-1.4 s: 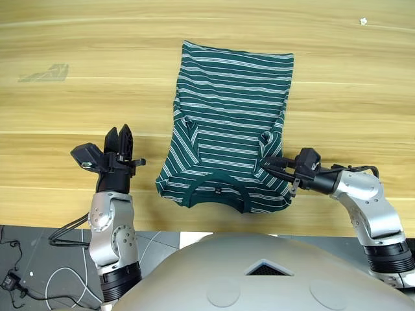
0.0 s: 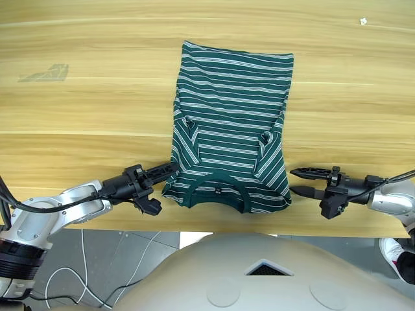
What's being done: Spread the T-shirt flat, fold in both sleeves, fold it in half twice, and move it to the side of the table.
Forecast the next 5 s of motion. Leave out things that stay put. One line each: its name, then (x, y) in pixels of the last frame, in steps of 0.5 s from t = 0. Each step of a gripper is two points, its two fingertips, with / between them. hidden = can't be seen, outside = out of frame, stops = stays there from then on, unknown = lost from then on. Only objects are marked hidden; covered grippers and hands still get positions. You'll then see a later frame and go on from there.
green striped T-shirt: (230, 130) (229, 133) (229, 136) (228, 137) (229, 132) (230, 127) (223, 110) (215, 95) (215, 95) (221, 96) (225, 116)
left gripper: (178, 165)/(173, 171) (167, 168)/(163, 173) (155, 172)/(152, 176) (147, 171)/(146, 174) (156, 154)/(155, 157) (164, 138)/(163, 141) (156, 77)/(157, 80) (152, 55)/(154, 60) (124, 47)/(151, 54) (120, 38)/(157, 50) (155, 52)/(183, 70)
right gripper: (289, 188)/(290, 172) (289, 193)/(290, 181) (289, 198)/(289, 190) (290, 195)/(290, 190) (297, 161)/(296, 156) (303, 128)/(302, 122) (284, 81)/(283, 74) (273, 65)/(273, 59) (260, 74)/(269, 47) (257, 87)/(265, 49) (256, 125)/(251, 92)

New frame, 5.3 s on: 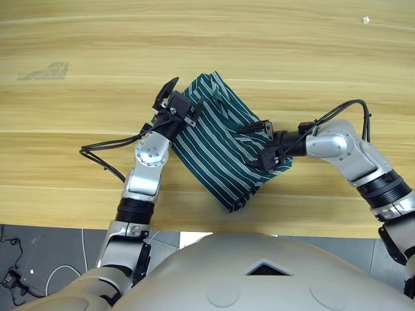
green striped T-shirt: (220, 140) (211, 133) (205, 129) (204, 128) (203, 127) (203, 125) (205, 123) (204, 122) (204, 122) (204, 122) (219, 119)
left gripper: (178, 77)/(202, 99) (163, 83)/(188, 102) (163, 86)/(188, 101) (164, 86)/(189, 100) (163, 86)/(188, 99) (163, 84)/(189, 98) (164, 83)/(189, 97) (163, 83)/(189, 96) (184, 89)/(205, 108) (216, 105)/(228, 131) (224, 135)/(227, 158)
right gripper: (246, 163)/(236, 132) (218, 129)/(228, 90) (206, 110)/(223, 75) (229, 90)/(252, 59) (202, 94)/(224, 61) (199, 97)/(220, 64) (219, 89)/(243, 60) (232, 65)/(262, 36) (221, 59)/(242, 21) (205, 70)/(209, 25) (222, 83)/(222, 42)

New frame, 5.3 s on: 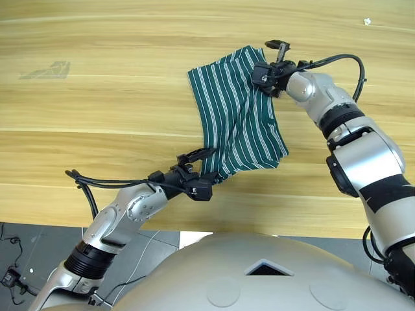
green striped T-shirt: (238, 115) (235, 124) (233, 133) (227, 133) (222, 131) (219, 130) (219, 130) (218, 130) (216, 134) (210, 151) (220, 152)
left gripper: (216, 150)/(218, 172) (218, 157)/(219, 180) (221, 164)/(221, 188) (196, 160)/(198, 183) (165, 153)/(168, 173) (171, 155)/(169, 172) (184, 154)/(180, 169) (187, 167)/(183, 173) (186, 176)/(183, 180) (179, 194)/(178, 200) (177, 178)/(176, 185)
right gripper: (259, 83)/(265, 43) (264, 78)/(280, 37) (268, 72)/(295, 31) (273, 98)/(296, 59) (278, 132)/(293, 96) (285, 173)/(280, 149) (266, 181)/(261, 159) (265, 180)/(261, 167) (265, 176)/(263, 172) (270, 175)/(271, 169) (271, 159)/(271, 153)

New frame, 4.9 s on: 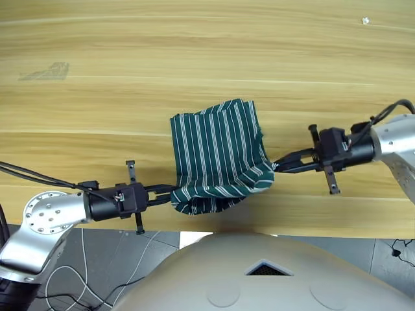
green striped T-shirt: (220, 157) (223, 132) (213, 115) (204, 110) (203, 110) (207, 108) (207, 108) (209, 106) (310, 89) (361, 98) (386, 111)
left gripper: (178, 188)/(177, 195) (174, 139)/(174, 146) (166, 107)/(167, 112) (154, 93)/(164, 98) (111, 60)/(129, 57) (131, 69)/(149, 65) (114, 79)/(134, 73) (94, 68)/(117, 63) (95, 75)/(118, 69) (102, 71)/(126, 67) (107, 65)/(134, 63)
right gripper: (273, 170)/(272, 165) (264, 114)/(264, 109) (258, 87)/(259, 80) (250, 84)/(257, 69) (210, 93)/(214, 68) (236, 82)/(243, 59) (271, 57)/(287, 36) (211, 90)/(217, 70) (296, 81)/(308, 63) (350, 38)/(375, 29) (379, 0)/(414, 0)

